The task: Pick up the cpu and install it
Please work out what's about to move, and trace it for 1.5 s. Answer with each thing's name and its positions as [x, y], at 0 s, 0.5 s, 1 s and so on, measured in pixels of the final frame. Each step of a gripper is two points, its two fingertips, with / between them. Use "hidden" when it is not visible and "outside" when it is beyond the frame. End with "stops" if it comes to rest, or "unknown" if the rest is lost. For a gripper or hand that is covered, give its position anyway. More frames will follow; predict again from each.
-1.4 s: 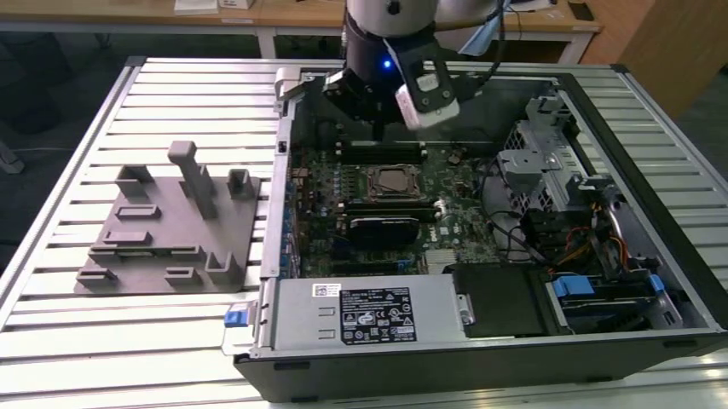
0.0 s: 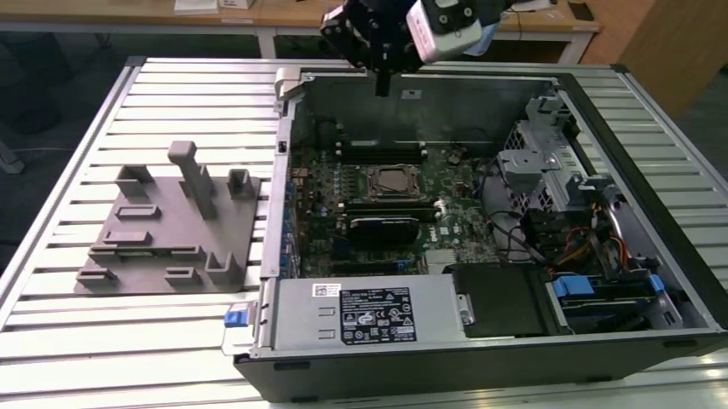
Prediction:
gripper: [381, 105]/[380, 105] [383, 89]/[382, 89] [384, 77]/[384, 77] [384, 82]/[383, 82]

